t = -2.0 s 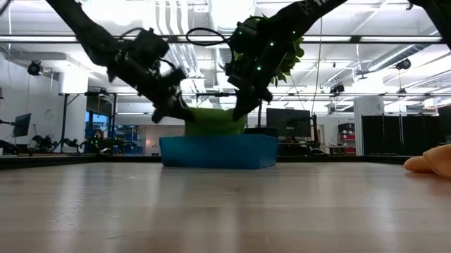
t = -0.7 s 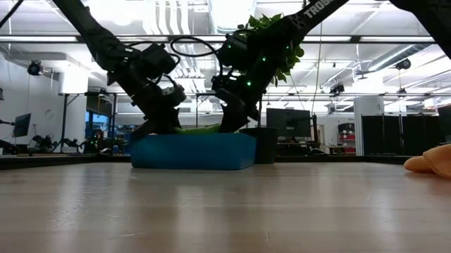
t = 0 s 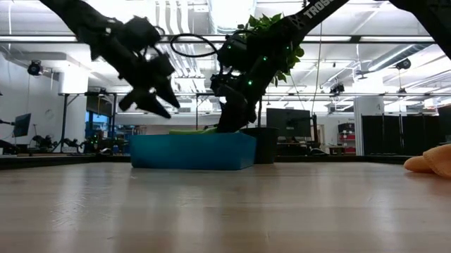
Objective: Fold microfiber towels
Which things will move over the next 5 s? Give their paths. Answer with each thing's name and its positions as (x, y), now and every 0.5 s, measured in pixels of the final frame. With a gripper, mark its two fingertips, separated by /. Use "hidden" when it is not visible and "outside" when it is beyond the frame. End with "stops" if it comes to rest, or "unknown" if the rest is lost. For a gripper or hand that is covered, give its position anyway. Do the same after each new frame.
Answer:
robot's left gripper: (177, 110)/(169, 118) (190, 124)/(190, 124) (181, 147)/(181, 147) (178, 137)/(178, 137) (169, 144)/(169, 144) (166, 146)/(166, 146) (171, 136)/(171, 136) (183, 133)/(183, 133) (186, 133)/(179, 137) (182, 130)/(176, 135) (146, 129)/(141, 133)
robot's right gripper: (216, 137)/(219, 139) (211, 124)/(215, 128) (214, 139)/(219, 141) (213, 134)/(217, 136) (201, 124)/(202, 127) (206, 148)/(206, 148) (210, 132)/(210, 132) (205, 123)/(206, 124) (210, 135)/(216, 139) (211, 131)/(217, 133) (236, 71)/(240, 81)

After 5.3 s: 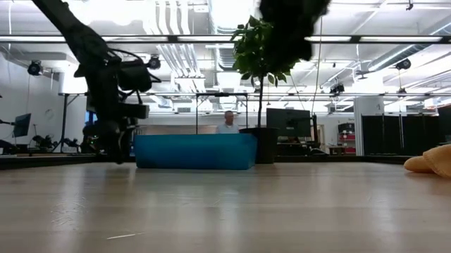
blue plastic bin: (195, 151) (205, 151) (216, 151) (218, 151) (224, 151) stops
orange microfiber towel: (438, 162) (438, 162) (438, 162) (438, 162) (438, 162) (438, 162) (438, 162) (438, 162) (438, 162) (438, 162) (424, 155)
robot's left gripper: (125, 157)/(119, 162) (145, 154)/(142, 155) (156, 148)/(153, 149) (156, 143)/(152, 143) (165, 135)/(161, 135) (166, 134)/(164, 134) (166, 135)/(163, 134) (169, 133)/(167, 133) stops
robot's right gripper: (262, 61)/(267, 71) (333, 69)/(341, 83) (357, 81)/(369, 96) (398, 113)/(423, 121) (334, 97)/(352, 110) (371, 110)/(401, 115) outside outside outside outside outside

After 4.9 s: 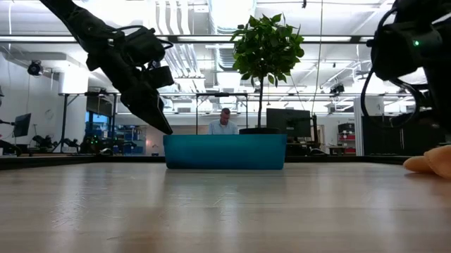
orange microfiber towel: (438, 162) (368, 130) (313, 99) (308, 96) (300, 101) (299, 92) (299, 91) (301, 95) (304, 103) (310, 105) (326, 112)
robot's left gripper: (170, 133)/(168, 132) (173, 128)/(171, 127) (182, 84)/(183, 79) (197, 26)/(197, 5) (225, 25)/(222, 2) (237, 45)/(235, 24) (232, 1)/(232, 1) outside (221, 8)/(221, 8) (185, 66)/(187, 53) (225, 76)/(234, 40)
robot's right gripper: outside (386, 127)/(386, 127) (300, 57)/(300, 57) (280, 34)/(280, 34) (278, 27)/(278, 27) (276, 16)/(276, 16) (277, 18)/(277, 18) (279, 16)/(279, 16) (279, 34)/(279, 34) (301, 35)/(301, 35) (327, 44)/(327, 44)

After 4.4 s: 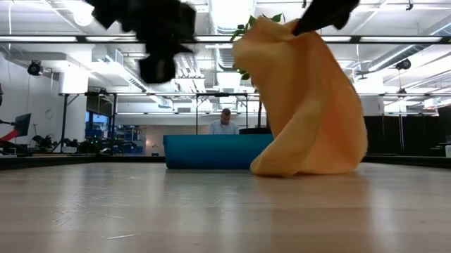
orange microfiber towel: (307, 103) (323, 111) (340, 118) (333, 126) (331, 124) (334, 124) (336, 124) (338, 124) (338, 117) (349, 106) (352, 106)
robot's left gripper: (199, 46)/(200, 40) (216, 79)/(225, 42) (240, 83)/(247, 54) (256, 85)/(259, 61) (260, 83)/(265, 62) (254, 95)/(258, 77) (273, 95)/(274, 78) (286, 86)/(287, 81) (283, 87)/(283, 87) (264, 53)/(264, 53) (253, 22)/(253, 22)
robot's right gripper: (292, 35)/(292, 35) (323, 35)/(323, 35) (332, 60)/(332, 60) (317, 77)/(317, 77) (311, 74)/(311, 74) (311, 73)/(311, 73) (309, 72)/(309, 72) (309, 73)/(309, 73) (311, 66)/(311, 65) (335, 27)/(335, 27) (316, 18)/(316, 18)

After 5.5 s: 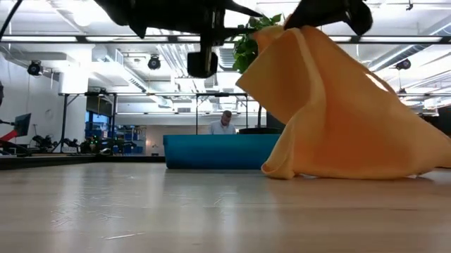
orange microfiber towel: (341, 111) (331, 110) (332, 110) (332, 111) (331, 106) (308, 97) (279, 82) (247, 101) (263, 151) (276, 182) (272, 195)
robot's left gripper: (259, 26)/(260, 18) (256, 52)/(263, 22) (256, 54)/(263, 20) (266, 42)/(267, 39) (251, 44)/(251, 44) (204, 16)/(204, 16) outside outside (123, 38)/(123, 38) (171, 153)/(171, 153) (197, 141)/(198, 141)
robot's right gripper: (287, 30)/(287, 30) (271, 28)/(271, 28) (274, 27)/(275, 27) (274, 28)/(274, 28) (276, 17)/(276, 17) (299, 11)/(299, 11) outside outside (434, 16)/(434, 16) (405, 121)/(405, 121) (378, 127)/(387, 131)

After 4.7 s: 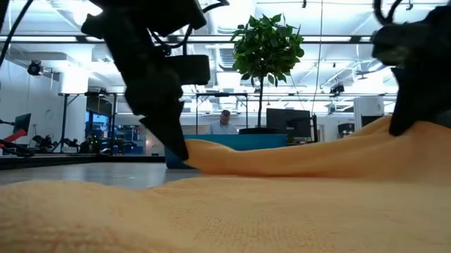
orange microfiber towel: (273, 191) (271, 197) (271, 197) (290, 196) (309, 196) (299, 197) (269, 198) (240, 200) stops
robot's left gripper: (184, 158)/(184, 158) (201, 126)/(208, 123) (231, 105)/(232, 98) (213, 146)/(213, 144) (213, 150)/(213, 150) (195, 195)/(195, 195) (166, 139)/(166, 139) (192, 141)/(192, 141) (196, 156)/(196, 156) (195, 157)/(195, 157) (199, 159)/(199, 159)
robot's right gripper: (395, 134)/(395, 134) (358, 101)/(371, 109) (346, 146)/(347, 146) (357, 175)/(357, 175) (348, 142)/(348, 142) (361, 141)/(361, 141) (329, 137)/(329, 137) (352, 164)/(352, 164) (317, 165)/(317, 165) (301, 148)/(301, 148) (264, 110)/(265, 110)

